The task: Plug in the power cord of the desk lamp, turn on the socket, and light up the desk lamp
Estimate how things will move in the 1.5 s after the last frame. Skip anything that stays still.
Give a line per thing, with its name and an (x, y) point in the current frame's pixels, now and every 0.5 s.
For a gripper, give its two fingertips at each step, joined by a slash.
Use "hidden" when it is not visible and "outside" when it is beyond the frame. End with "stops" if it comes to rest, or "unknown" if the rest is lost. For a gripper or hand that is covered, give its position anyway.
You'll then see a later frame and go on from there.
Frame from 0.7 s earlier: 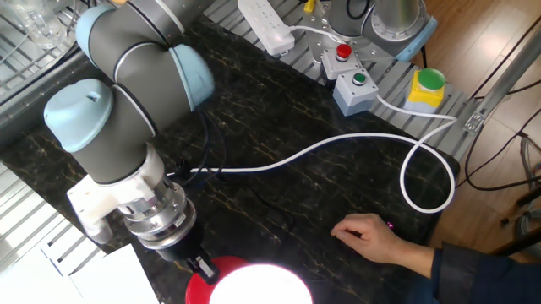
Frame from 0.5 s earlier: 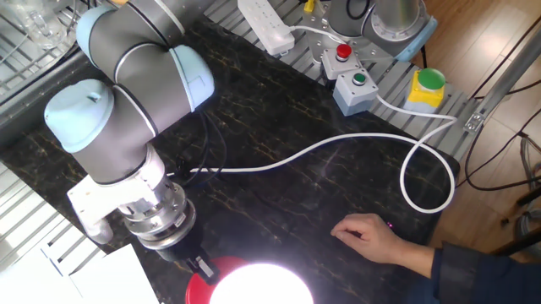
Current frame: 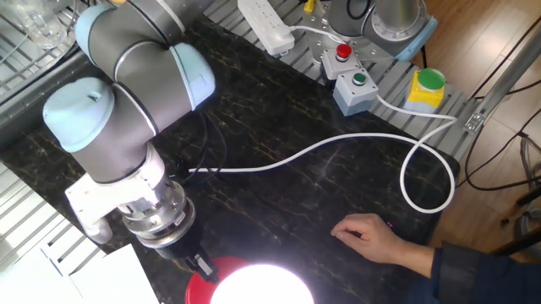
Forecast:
black robot gripper: (216, 277)/(211, 281) (183, 244)/(178, 248) (166, 210)/(161, 215) (150, 176)/(144, 181)

